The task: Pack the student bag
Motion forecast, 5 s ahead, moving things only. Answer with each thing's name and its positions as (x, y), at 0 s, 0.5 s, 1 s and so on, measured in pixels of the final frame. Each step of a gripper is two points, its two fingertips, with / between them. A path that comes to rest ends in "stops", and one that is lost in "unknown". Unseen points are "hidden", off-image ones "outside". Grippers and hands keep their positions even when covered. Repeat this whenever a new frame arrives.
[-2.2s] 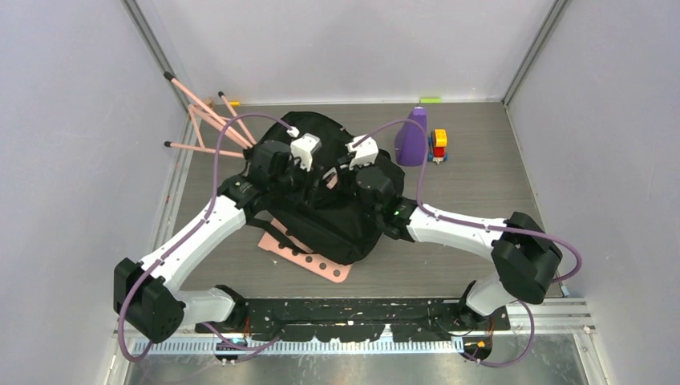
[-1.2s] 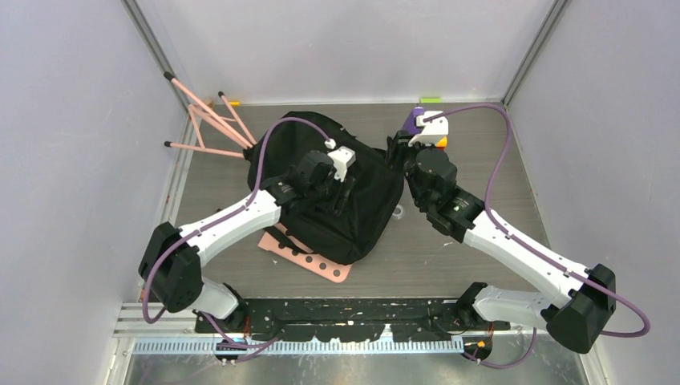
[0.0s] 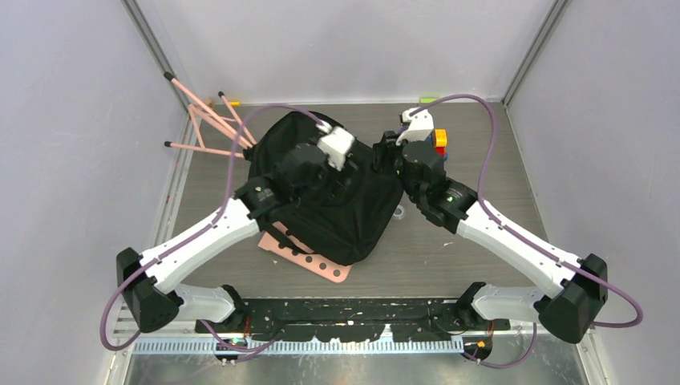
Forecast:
robot's left gripper: (325, 165)/(348, 180) (305, 166)/(328, 170) (321, 170)/(322, 170) (317, 169)/(318, 169) (317, 171)/(318, 171) (315, 170)/(316, 170) (319, 170)/(320, 171) (316, 170)/(317, 170) stops
robot's right gripper: (375, 146)/(389, 145) (339, 153)/(351, 151) (329, 152)/(341, 151) (321, 163)/(333, 162) (322, 168)/(333, 170) (335, 184)/(345, 186) (326, 173)/(336, 177) (318, 193)/(329, 193) (324, 203)/(345, 200) (354, 177)/(384, 175) (407, 201)/(430, 206)

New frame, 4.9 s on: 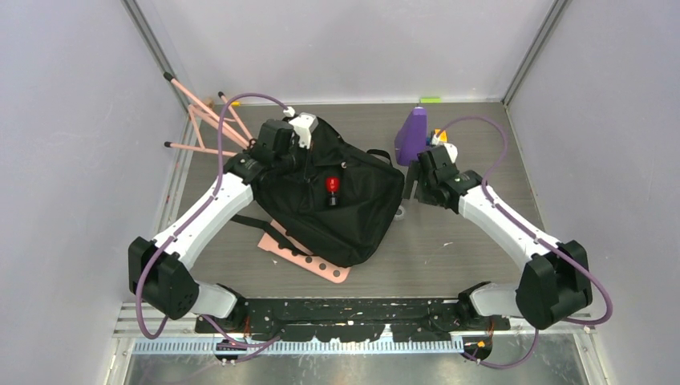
clear tape roll: (397, 212) (399, 211) (401, 211) (414, 217) (420, 220) (420, 221) (421, 217) (422, 208) (377, 184) (331, 174) (324, 170)
robot's right gripper: (407, 194)/(433, 200) (400, 208)/(415, 212) (403, 210)/(404, 210) (426, 202)/(426, 202) (425, 206)/(434, 209) (421, 218)/(432, 221) (422, 220)/(426, 221) (429, 217)/(430, 217) (381, 177)/(382, 177) (338, 181)/(340, 181) (336, 166)/(338, 166)

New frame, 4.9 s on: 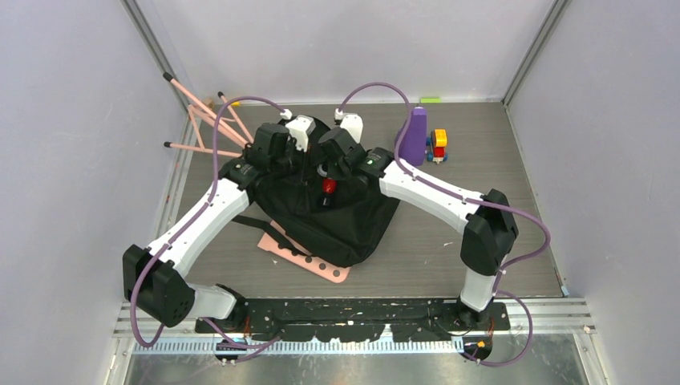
robot's left gripper: (312, 172)/(313, 173) (312, 173)/(313, 173) (312, 173)/(313, 173) (312, 173)/(313, 173) (312, 172)/(312, 173) (313, 173)/(314, 173) (312, 166)/(330, 176) (333, 155)/(353, 163) (333, 149)/(351, 152) (337, 148)/(354, 151) (338, 151)/(353, 154)
robot's right gripper: (335, 167)/(336, 167) (330, 168)/(349, 167) (339, 171)/(362, 169) (343, 181)/(367, 177) (358, 175)/(358, 175) (364, 173)/(364, 173) (364, 159)/(387, 161) (361, 166)/(378, 163) (357, 167)/(364, 165) stops

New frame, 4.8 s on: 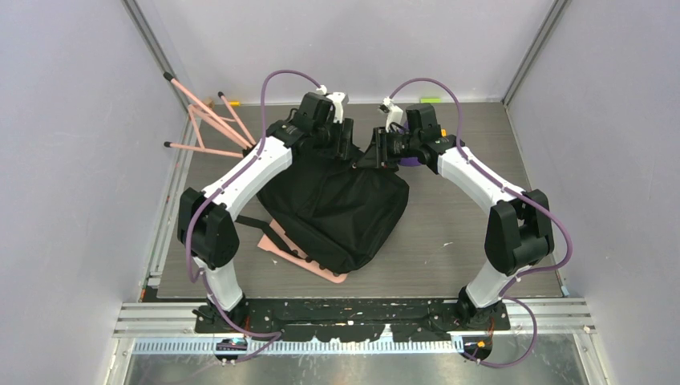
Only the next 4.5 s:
robot's left gripper: (338, 151)/(354, 154) (339, 152)/(354, 155) (339, 152)/(354, 155) (339, 153)/(354, 155) (340, 153)/(354, 155) (344, 157)/(360, 161) (353, 164)/(354, 165) (354, 164)/(355, 164) (352, 159)/(353, 159) (343, 148)/(363, 150)
robot's right gripper: (357, 165)/(362, 164) (358, 163)/(364, 162) (359, 161)/(365, 160) (363, 165)/(368, 164) (366, 162)/(367, 162) (353, 178)/(353, 178) (346, 188)/(346, 188) (333, 197)/(333, 197) (312, 228)/(312, 228) (299, 247)/(313, 238)

